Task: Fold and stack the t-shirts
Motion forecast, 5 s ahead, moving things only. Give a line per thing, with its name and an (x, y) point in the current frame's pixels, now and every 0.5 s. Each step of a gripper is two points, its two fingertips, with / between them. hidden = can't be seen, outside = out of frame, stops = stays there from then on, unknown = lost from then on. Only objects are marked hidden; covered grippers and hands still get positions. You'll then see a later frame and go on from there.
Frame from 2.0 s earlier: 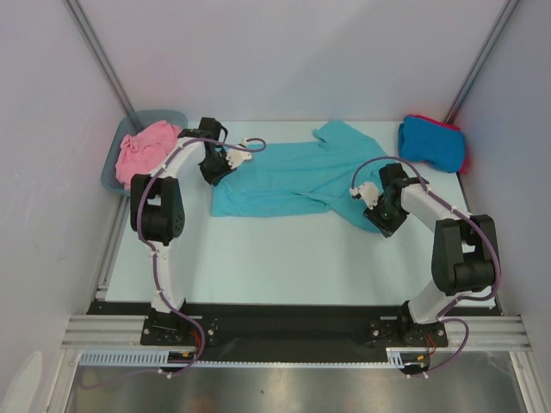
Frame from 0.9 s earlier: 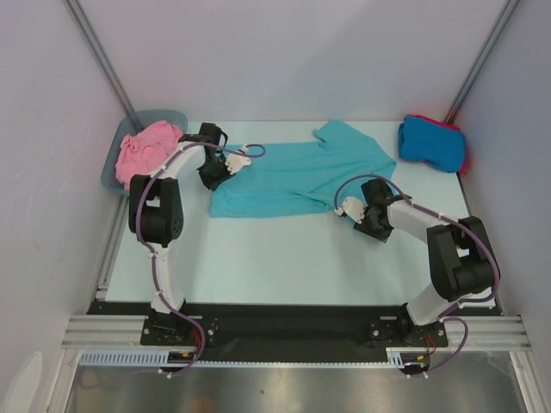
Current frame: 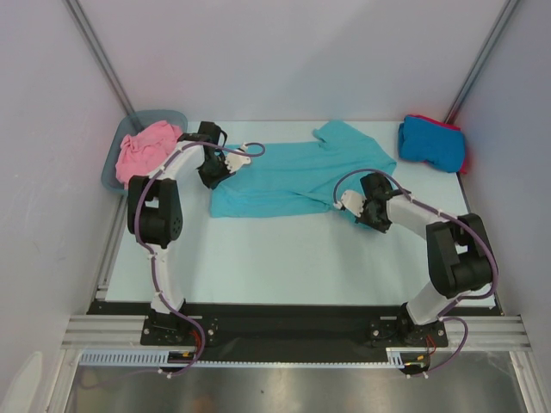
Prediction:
turquoise t-shirt: (309, 177) (308, 176) (306, 172) (306, 173) (306, 173) (306, 183) (307, 192) (307, 192) (308, 188) stops
robot's left gripper: (215, 188)/(215, 188) (213, 185)/(213, 185) (202, 170)/(202, 170) (203, 172)/(203, 172) (204, 186)/(204, 186) (195, 207)/(195, 207) (195, 229)/(195, 229) (197, 236)/(197, 236) (200, 225)/(200, 225) (202, 216)/(202, 216) (204, 202)/(204, 202)
robot's right gripper: (382, 225)/(382, 225) (393, 194)/(393, 194) (409, 181)/(409, 181) (408, 173)/(408, 173) (410, 187)/(410, 187) (390, 246)/(390, 246) (404, 263)/(404, 263) (412, 259)/(412, 259) (409, 226)/(409, 226) (408, 216)/(408, 216) (407, 211)/(407, 211)

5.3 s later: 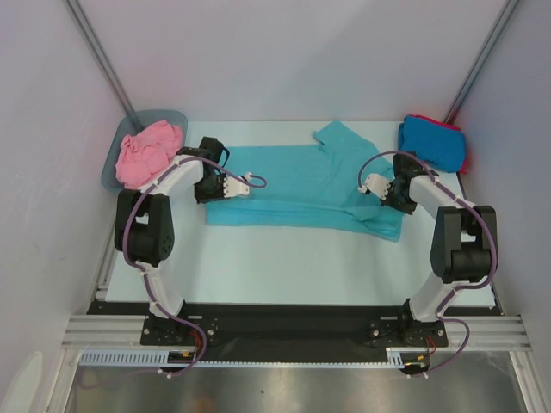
robot's left gripper: (205, 202)/(205, 202) (206, 201)/(206, 201) (207, 200)/(207, 200) (210, 197)/(210, 197) (211, 197)/(211, 197) (213, 197)/(213, 197) (213, 197)/(213, 197) (213, 198)/(213, 198) (214, 195)/(214, 195) stops
robot's right gripper: (408, 209)/(408, 209) (408, 205)/(408, 205) (408, 200)/(408, 200) (406, 191)/(406, 191) (399, 184)/(399, 184) (396, 176)/(396, 176) (393, 169)/(393, 169) (393, 170)/(393, 170) (395, 169)/(395, 169) stops

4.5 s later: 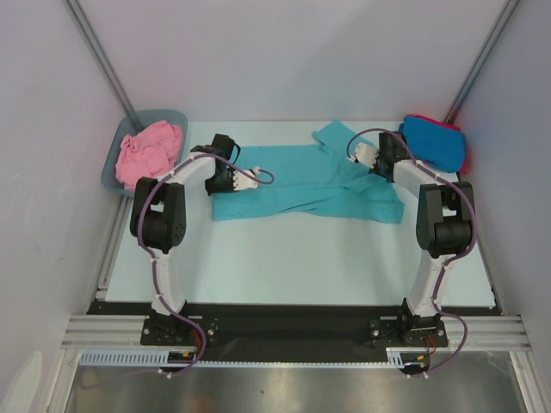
robot's left gripper: (214, 192)/(214, 192) (213, 192)/(213, 192) (213, 193)/(213, 193) (208, 179)/(210, 200) (194, 166)/(199, 193) (215, 197)/(219, 219) (215, 210)/(219, 232) (220, 208)/(223, 228) (221, 205)/(224, 222) (221, 213)/(221, 216) (221, 213)/(221, 216)
robot's right gripper: (398, 169)/(398, 169) (398, 171)/(398, 171) (403, 173)/(403, 173) (400, 183)/(410, 163) (400, 183)/(411, 161) (379, 211)/(387, 191) (378, 214)/(386, 194) (378, 214)/(386, 194) (378, 213)/(386, 193) (384, 211)/(393, 192) (388, 236)/(394, 216)

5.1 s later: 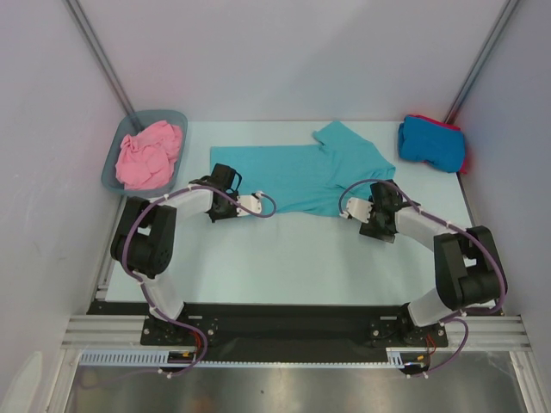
robot's left gripper: (221, 213)/(221, 216) (220, 213)/(220, 216) (217, 213)/(217, 216) (215, 213)/(215, 216) (211, 209)/(211, 221) (207, 181)/(208, 205) (221, 184)/(222, 198) (222, 194)/(222, 209) (225, 188)/(226, 202) (226, 182)/(227, 197) (226, 183)/(228, 198)
robot's right gripper: (387, 233)/(393, 214) (389, 221)/(391, 210) (399, 219)/(400, 216) (404, 222)/(404, 218) (410, 222)/(410, 219) (405, 229)/(407, 212) (398, 220)/(401, 204) (404, 208)/(409, 192) (403, 209)/(406, 200) (401, 218)/(405, 205) (400, 232)/(403, 218)

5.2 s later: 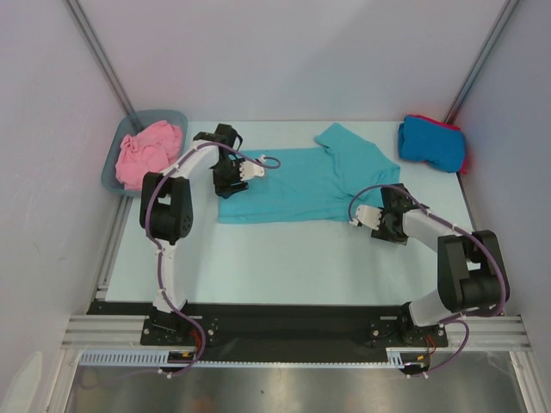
robot's left gripper: (227, 183)/(228, 198) (228, 182)/(229, 196) (228, 189)/(229, 202) (229, 188)/(230, 200) (228, 188)/(228, 200) (226, 194)/(226, 194) (225, 188)/(225, 188) (223, 182)/(223, 182) (223, 173)/(223, 173) (225, 170)/(225, 170) (223, 165)/(224, 185)
robot's right gripper: (400, 237)/(403, 225) (401, 229)/(403, 219) (400, 225)/(402, 220) (399, 224)/(400, 220) (398, 224)/(400, 219) stops

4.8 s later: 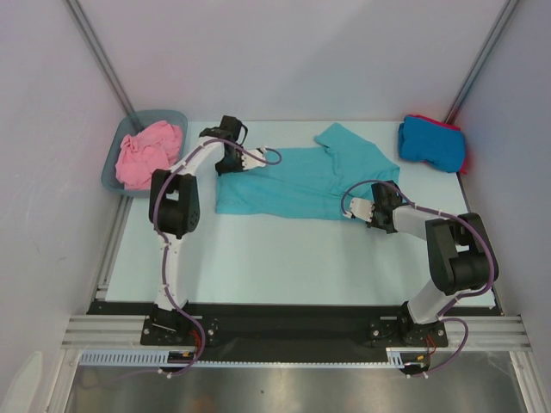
robot's left gripper: (224, 172)/(224, 173) (217, 171)/(218, 194) (217, 179)/(217, 200) (221, 195)/(220, 214) (225, 203)/(224, 217) (224, 209)/(224, 209) (224, 211)/(224, 211) (221, 214)/(221, 214) (217, 217)/(217, 217) (210, 224)/(208, 229) (205, 184)/(204, 205)
robot's right gripper: (395, 222)/(396, 218) (395, 222)/(396, 218) (395, 222)/(396, 218) (395, 222)/(396, 217) (394, 221)/(395, 217) (394, 221)/(395, 216) (394, 220)/(395, 217) (396, 218)/(396, 218) (400, 217)/(400, 217) (399, 222)/(402, 209) (397, 203)/(402, 192)

